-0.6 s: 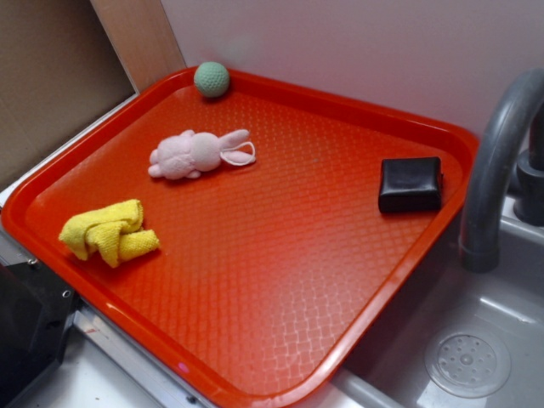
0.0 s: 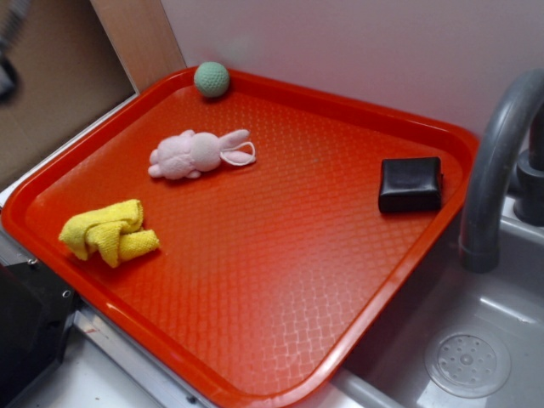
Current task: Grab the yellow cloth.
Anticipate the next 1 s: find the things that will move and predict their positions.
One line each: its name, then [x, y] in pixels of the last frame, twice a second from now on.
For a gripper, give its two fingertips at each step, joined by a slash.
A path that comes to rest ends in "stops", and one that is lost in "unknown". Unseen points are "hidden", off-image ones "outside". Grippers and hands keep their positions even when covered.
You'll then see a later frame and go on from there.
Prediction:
robot gripper: outside [72, 238]/[66, 219] [103, 263]/[95, 238]

